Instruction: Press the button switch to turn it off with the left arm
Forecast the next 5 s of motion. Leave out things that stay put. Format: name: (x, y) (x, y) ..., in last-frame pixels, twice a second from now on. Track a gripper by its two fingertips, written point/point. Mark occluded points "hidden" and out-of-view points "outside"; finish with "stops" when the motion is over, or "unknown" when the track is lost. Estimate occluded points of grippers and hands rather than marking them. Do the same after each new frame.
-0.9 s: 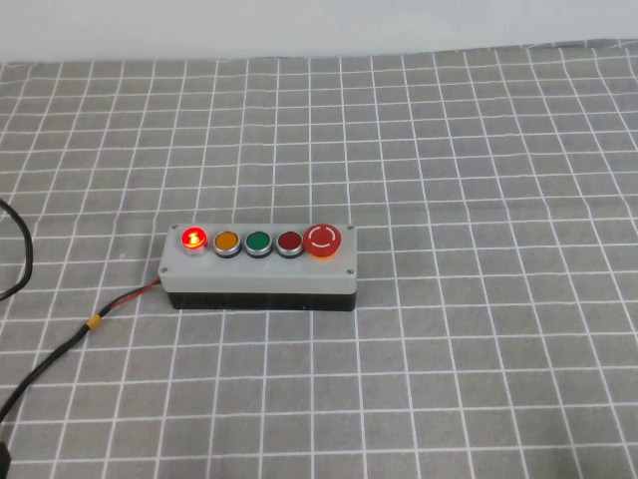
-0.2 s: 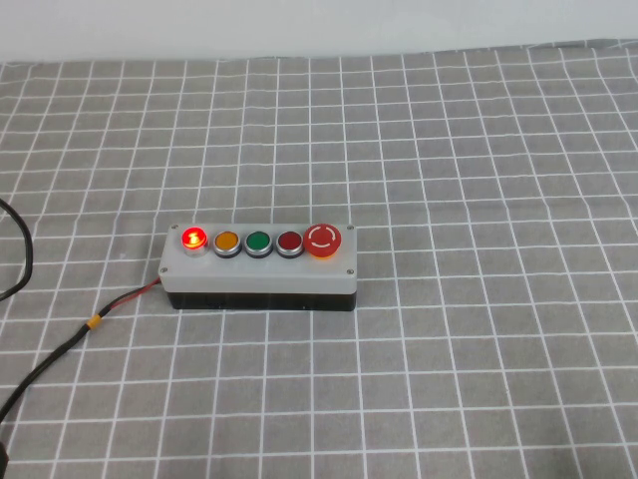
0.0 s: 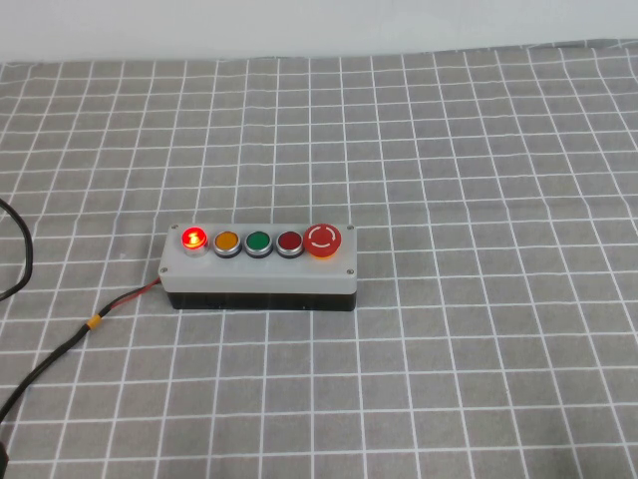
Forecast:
robot's left gripper: outside outside outside (68, 359)/(68, 359) (156, 233)/(156, 233) (190, 223)/(190, 223) (189, 236)/(189, 236) (190, 236)/(190, 236) (191, 243)/(191, 243) (163, 156)/(163, 156) (77, 217)/(77, 217)

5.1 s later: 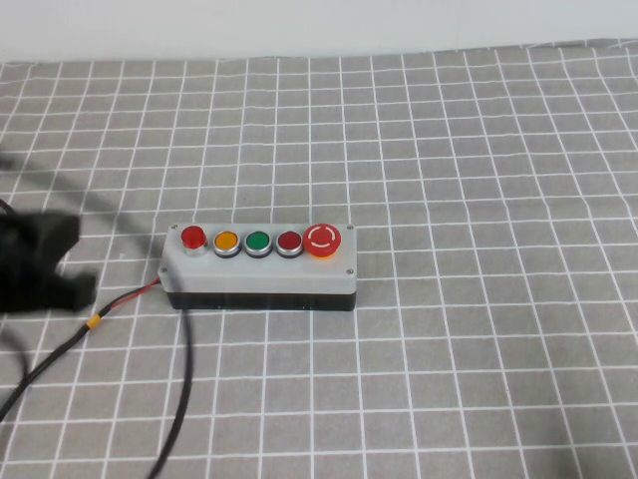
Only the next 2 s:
robot's left gripper: (58, 243)/(58, 243) (16, 362)/(16, 362) (29, 392)/(29, 392) outside (31, 462)/(31, 462)

